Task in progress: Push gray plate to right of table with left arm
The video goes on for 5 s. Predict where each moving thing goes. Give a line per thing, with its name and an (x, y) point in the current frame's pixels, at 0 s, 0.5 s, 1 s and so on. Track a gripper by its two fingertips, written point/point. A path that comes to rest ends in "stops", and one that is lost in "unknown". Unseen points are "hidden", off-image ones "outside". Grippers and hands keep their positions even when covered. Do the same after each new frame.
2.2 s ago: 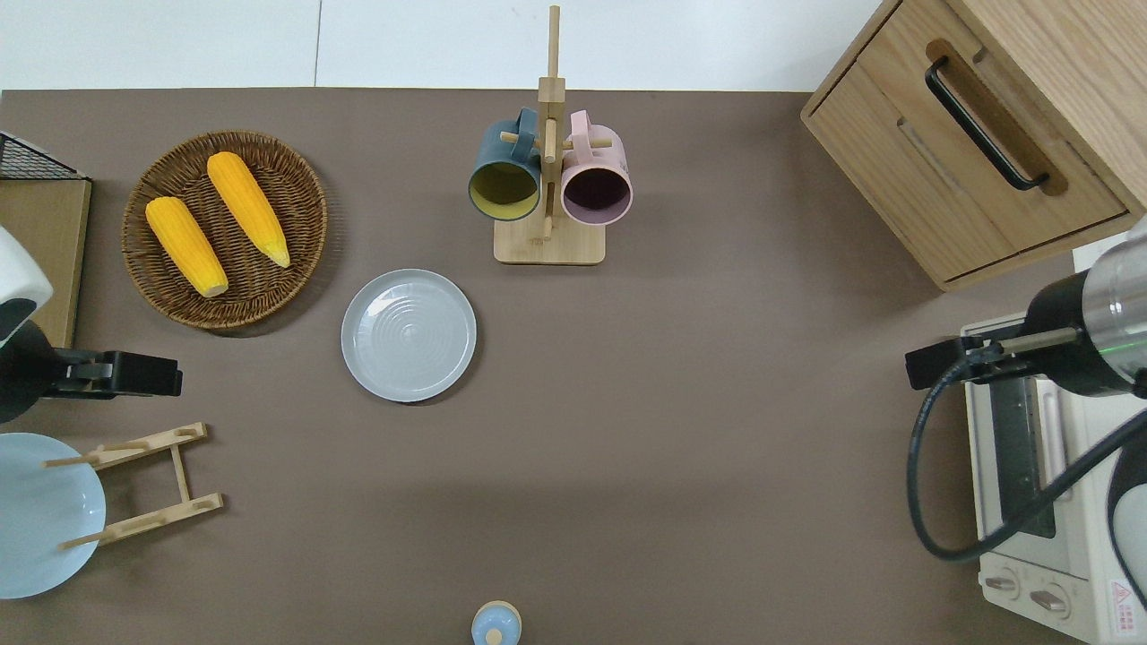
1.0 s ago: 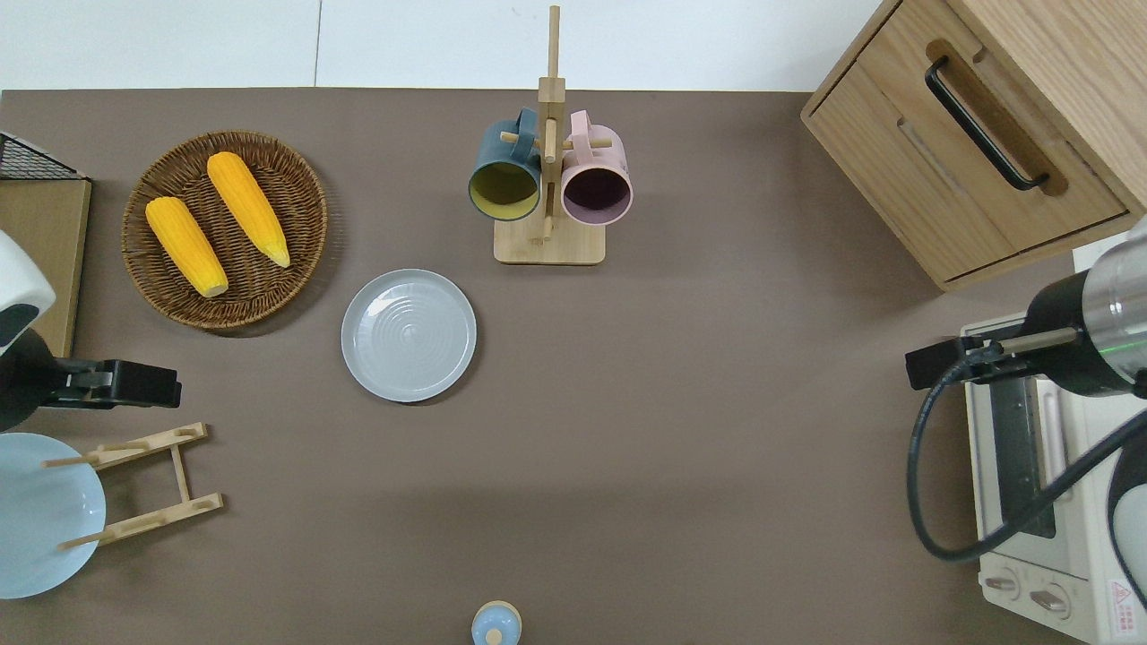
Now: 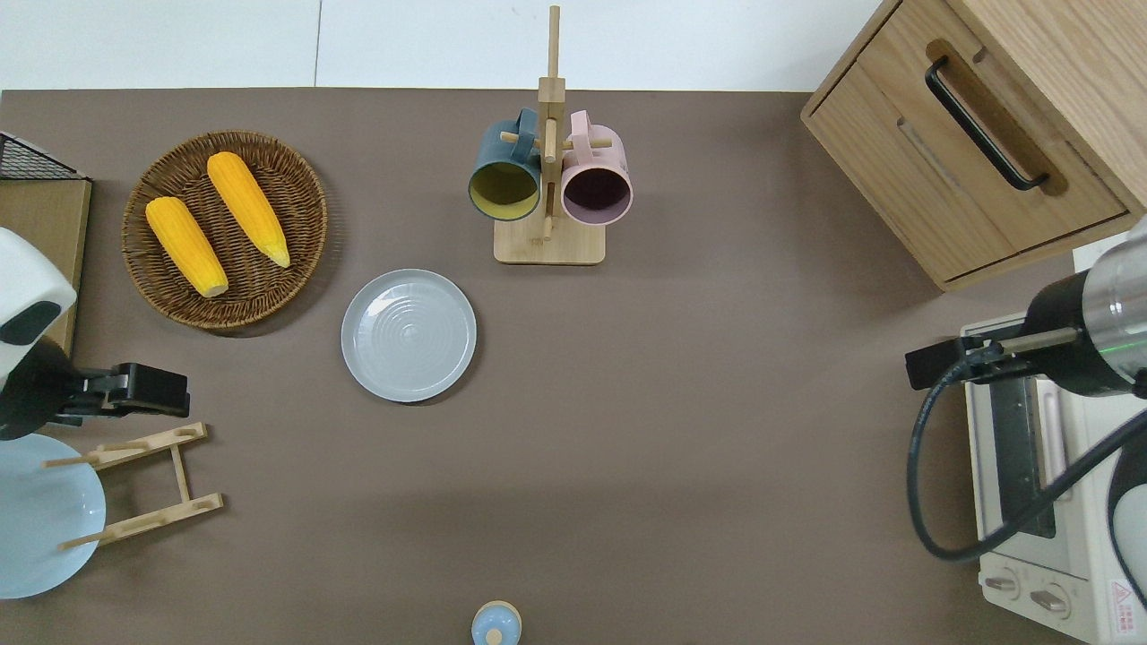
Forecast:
left gripper: (188, 387)/(188, 408) (230, 380)/(230, 400) (278, 371)/(278, 391) (319, 364)/(321, 381) (339, 363)/(341, 378) (346, 362)/(348, 376) (360, 358)/(363, 371) (381, 355)/(385, 368) (371, 360)/(373, 374) (377, 360)/(379, 374) (383, 360)/(384, 373)

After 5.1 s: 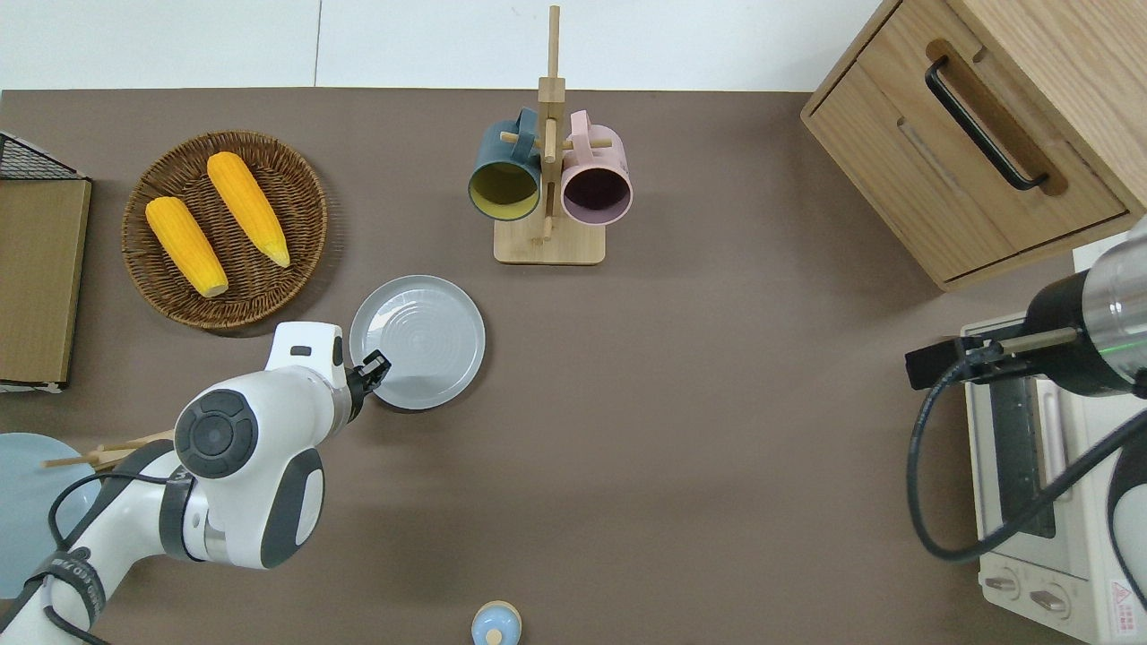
gray plate: (418, 342) (439, 345) (484, 356) (569, 369) (640, 369) (674, 383) (700, 391) (710, 392) stops
left gripper: (384, 360)/(385, 373) (407, 364)/(407, 377) (457, 375)/(458, 387) (551, 390)/(553, 401) (634, 389)/(636, 400) (675, 400)/(677, 411) (702, 407)/(704, 418) (709, 407)/(712, 418) (699, 395)/(707, 404) (666, 378)/(675, 387) (592, 353)/(601, 364)

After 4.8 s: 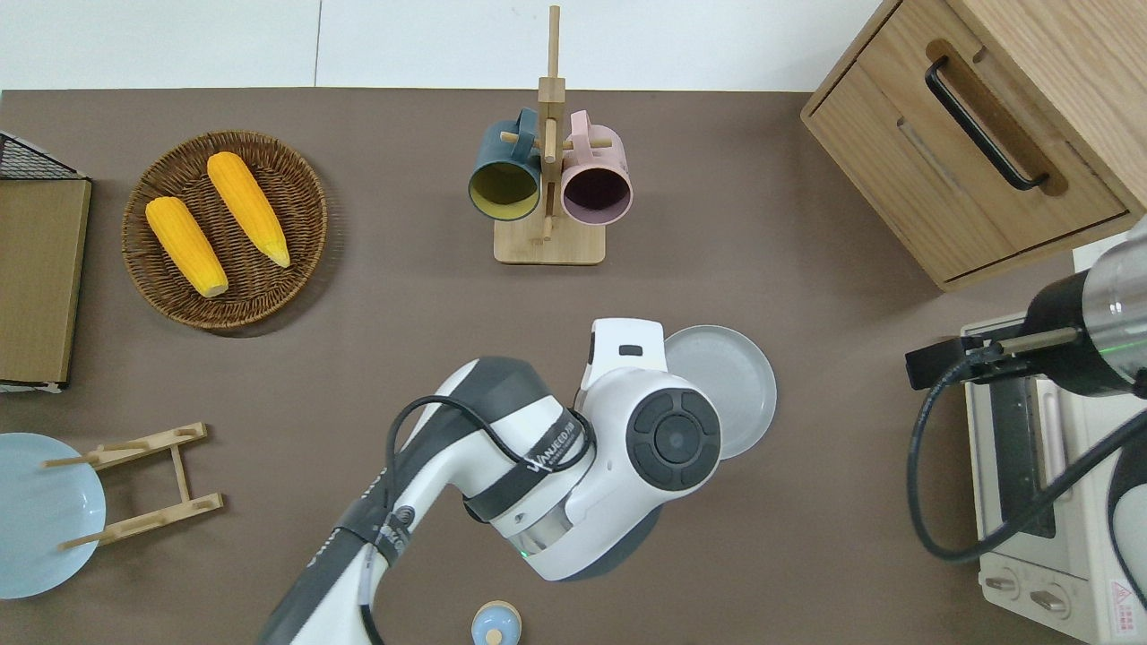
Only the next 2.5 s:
left gripper: (634, 360)/(645, 369) (528, 343)/(534, 357) (421, 325)/(423, 345) (324, 321)/(323, 344) (247, 343)/(246, 365) (206, 355)/(204, 376)

